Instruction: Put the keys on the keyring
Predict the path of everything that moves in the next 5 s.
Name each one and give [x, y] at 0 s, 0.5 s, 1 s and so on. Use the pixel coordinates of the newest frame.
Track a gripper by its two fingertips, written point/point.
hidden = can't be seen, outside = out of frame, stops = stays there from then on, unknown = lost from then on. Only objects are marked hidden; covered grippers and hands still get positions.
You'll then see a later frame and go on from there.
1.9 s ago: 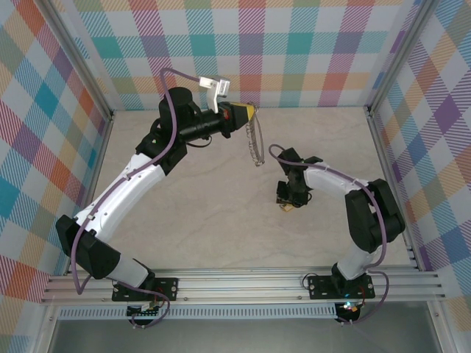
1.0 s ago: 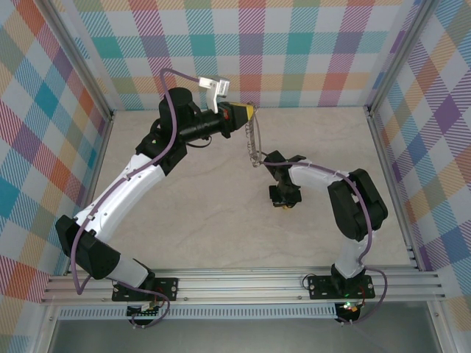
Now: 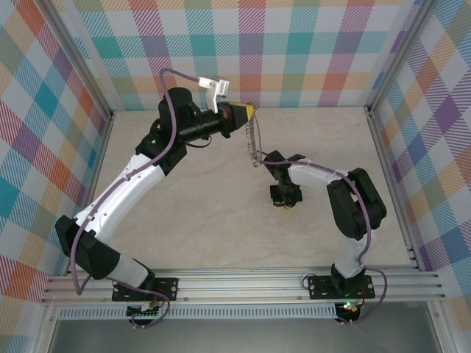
robot's right gripper: [282, 205]/[286, 205] [282, 205]/[286, 205] [283, 203]/[286, 203] [285, 205]/[286, 205] [283, 207]/[289, 207] [285, 207]/[288, 207] [287, 205]/[287, 205] [277, 200]/[277, 200] [274, 205]/[274, 205] stops

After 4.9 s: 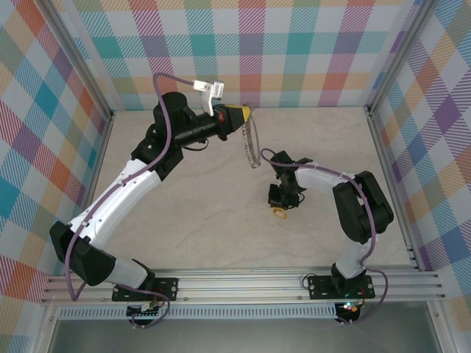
large metal keyring with small rings: [252, 138] [251, 138] [254, 136] [257, 134] [261, 132] [265, 133] [269, 134] [269, 135] [266, 132] [269, 135] [270, 129]
key with yellow tag: [280, 212] [273, 197] [276, 157] [278, 117] [280, 115] [277, 112] [274, 109] [271, 109] [272, 110] [272, 112] [273, 108]
robot's left gripper: [247, 109]/[248, 109] [247, 109]/[248, 109] [250, 110]/[250, 110] [256, 104]/[257, 105] [262, 104]/[262, 105] [267, 105]/[268, 105] [269, 104]/[269, 104] [270, 105]/[270, 105] [269, 105]/[270, 105] [269, 106]/[269, 106] [271, 101]/[271, 101]
robot's right gripper: [275, 207]/[276, 208] [278, 193]/[278, 193] [282, 136]/[282, 136] [282, 107]/[282, 107] [285, 104]/[285, 104] [285, 103]/[285, 103] [278, 100]/[278, 100] [273, 101]/[273, 101] [274, 101]/[274, 101] [278, 106]/[278, 106] [277, 105]/[277, 105]

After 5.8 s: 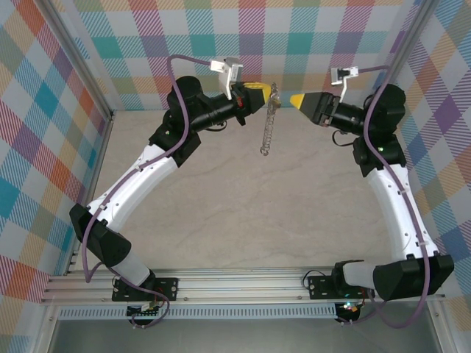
large metal keyring with small rings: [270, 120] [272, 121] [274, 117] [268, 114] [257, 115] [269, 118] [267, 118] [265, 119] [263, 119] stops
key with yellow tag: [276, 101] [276, 103] [276, 99] [273, 98] [271, 99] [265, 101] [266, 103] [267, 104] [267, 106] [263, 107] [263, 109]
robot's left gripper: [270, 88]/[270, 89] [273, 89]/[273, 89] [274, 82]/[274, 82] [273, 82]/[273, 82] [270, 88]/[270, 88] [262, 85]/[263, 85] [262, 85]/[262, 85] [261, 85]/[261, 85] [261, 87]/[261, 87] [261, 87]/[261, 87] [240, 82]/[244, 80]
robot's right gripper: [291, 99]/[291, 101] [286, 91]/[286, 94] [282, 97]/[283, 99] [273, 101]/[274, 102] [264, 109]/[265, 111] [288, 94]/[290, 96] [274, 80]/[275, 84] [267, 92]/[268, 95] [266, 91]/[267, 93] stops

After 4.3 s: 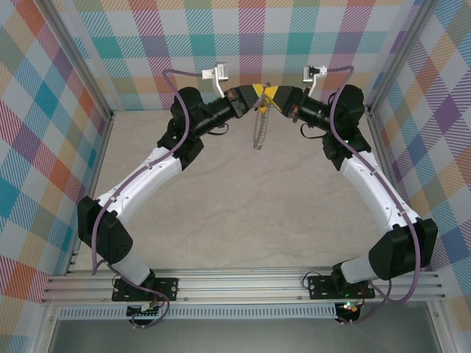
large metal keyring with small rings: [262, 118] [259, 119] [260, 120] [252, 122] [254, 122] [256, 120] [256, 123] [255, 119] [259, 121] [261, 117] [262, 114]
key with yellow tag: [263, 107] [261, 108] [265, 110] [263, 111] [263, 110] [263, 110] [263, 110] [271, 107] [267, 104] [266, 100] [266, 97]
robot's left gripper: [261, 87]/[261, 87] [253, 88]/[256, 87] [239, 77]/[244, 77] [253, 95]/[256, 93] [254, 93]/[257, 92] [255, 93]/[258, 92] [261, 96]/[262, 95] [263, 92]/[263, 92] [260, 92]/[261, 92] [260, 88]/[260, 88] [261, 88]/[261, 88]
robot's right gripper: [266, 92]/[266, 92] [264, 92]/[264, 92] [266, 95]/[266, 95] [264, 96]/[264, 96] [264, 96]/[264, 96] [264, 95]/[264, 95] [264, 95]/[264, 95] [266, 95]/[266, 98] [268, 102]/[268, 105] [267, 110]/[267, 110] [277, 98]/[279, 103]

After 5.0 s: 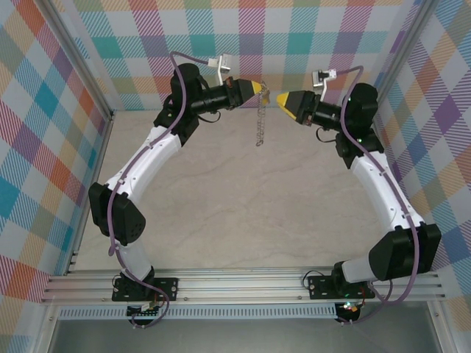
robot's right gripper: [277, 99]/[279, 103] [270, 94]/[272, 99] [269, 103]/[269, 103] [268, 108]/[268, 109] [259, 109]/[259, 109] [273, 119]/[276, 123] [288, 99]/[290, 103] [286, 82]/[286, 85] [276, 81]/[277, 84] [273, 82]/[273, 85] [272, 83]/[272, 85]

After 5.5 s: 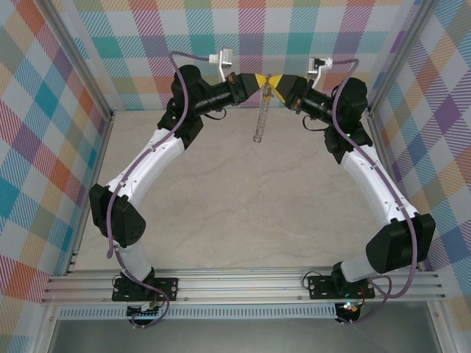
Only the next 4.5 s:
large metal keyring with small rings: [263, 110] [261, 113] [262, 113] [269, 118] [263, 122] [265, 126] stops
key with yellow tag: [267, 96] [267, 97] [266, 99] [266, 100] [263, 104] [263, 107] [263, 108] [263, 109] stops
robot's left gripper: [266, 80]/[266, 80] [267, 82]/[267, 82] [267, 82]/[267, 82] [257, 81]/[261, 79] [260, 83]/[262, 83] [264, 91]/[266, 90] [265, 92]/[267, 92] [266, 93]/[268, 92] [267, 96]/[268, 95] [269, 96]/[269, 96]
robot's right gripper: [270, 80]/[270, 83] [268, 83]/[269, 87] [269, 85]/[269, 85] [273, 90]/[273, 90] [269, 99]/[269, 99] stops

